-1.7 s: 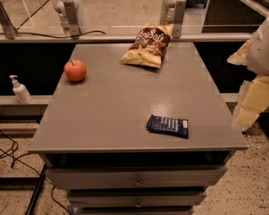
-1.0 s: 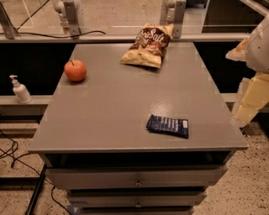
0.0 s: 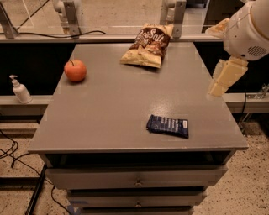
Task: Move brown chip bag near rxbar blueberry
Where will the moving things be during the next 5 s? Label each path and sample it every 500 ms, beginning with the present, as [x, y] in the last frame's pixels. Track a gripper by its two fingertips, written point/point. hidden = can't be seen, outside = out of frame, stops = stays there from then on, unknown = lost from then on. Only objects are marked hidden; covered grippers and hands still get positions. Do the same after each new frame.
brown chip bag: [149, 46] [149, 46] [149, 46] [149, 46] [149, 46] [149, 46] [148, 47] [148, 47] [149, 45] [153, 47] [162, 54]
robot gripper: [206, 31]/[211, 97] [183, 23]/[198, 82] [161, 14]/[185, 67] [143, 11]/[175, 55] [135, 20]/[171, 52] [136, 26]/[171, 57] [137, 37]/[166, 64] [139, 45]/[161, 67] [144, 47]/[157, 60] [152, 51]/[158, 57] [161, 56]/[168, 63]

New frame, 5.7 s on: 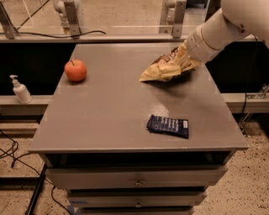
brown chip bag: [174, 63] [173, 63] [180, 69] [192, 77] [200, 86] [200, 92] [199, 94] [199, 96] [200, 98] stops
robot gripper: [174, 64]/[180, 71] [173, 66]/[179, 74] [179, 78]/[186, 86] [190, 95]/[197, 102] [197, 109]/[204, 116] [195, 115]/[203, 123] [192, 117]/[200, 125] [189, 116]/[199, 126] [186, 114]/[204, 130] [187, 78]/[213, 113] [187, 41]/[222, 97]

